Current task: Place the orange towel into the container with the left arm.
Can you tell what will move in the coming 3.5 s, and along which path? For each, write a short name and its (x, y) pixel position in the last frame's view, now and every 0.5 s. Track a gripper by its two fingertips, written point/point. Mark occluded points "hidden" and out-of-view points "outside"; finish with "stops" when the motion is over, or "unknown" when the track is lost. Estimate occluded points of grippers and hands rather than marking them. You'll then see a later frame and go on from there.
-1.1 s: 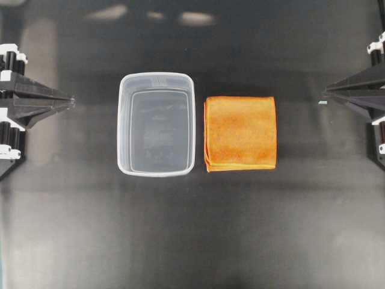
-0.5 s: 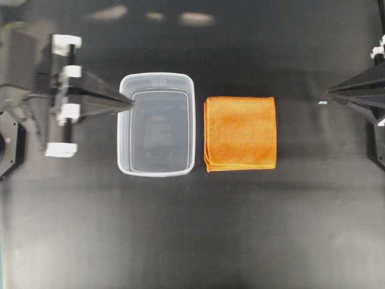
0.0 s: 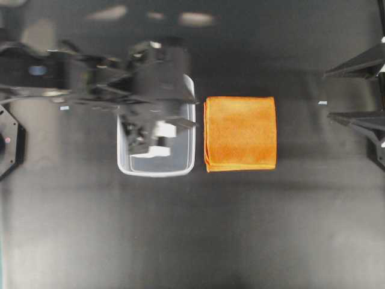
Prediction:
orange towel: (241, 134) (241, 134) (241, 134) (242, 134) (242, 128) (206, 115) (161, 121) (158, 132)
robot's left gripper: (196, 96)/(196, 125) (242, 106)/(239, 150) (234, 113)/(233, 150) (237, 129)/(236, 148) (248, 125)/(248, 131) (177, 107)/(177, 113) (145, 109)/(145, 115) (150, 95)/(148, 135)
robot's right gripper: (334, 120)/(328, 70) (340, 117)/(334, 68) stops

